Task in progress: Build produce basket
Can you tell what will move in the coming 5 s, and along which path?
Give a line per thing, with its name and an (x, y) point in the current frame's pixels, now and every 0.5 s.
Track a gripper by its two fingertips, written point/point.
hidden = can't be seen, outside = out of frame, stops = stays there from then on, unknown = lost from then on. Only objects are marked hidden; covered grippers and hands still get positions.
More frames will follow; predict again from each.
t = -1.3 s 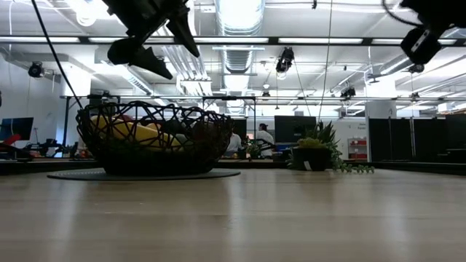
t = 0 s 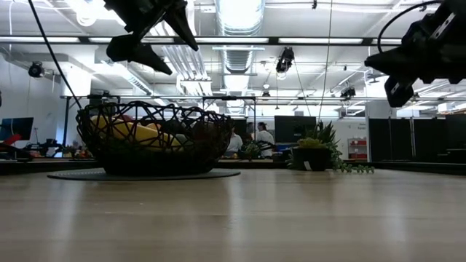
robot's left gripper: (169, 69)/(193, 48) (170, 69)/(189, 51) (152, 53)/(155, 49) (120, 57)/(120, 55) (109, 25)/(108, 23) (109, 59)/(108, 58) (116, 68)/(115, 67) stops
robot's right gripper: (371, 64)/(371, 64) (369, 76)/(369, 76) stops

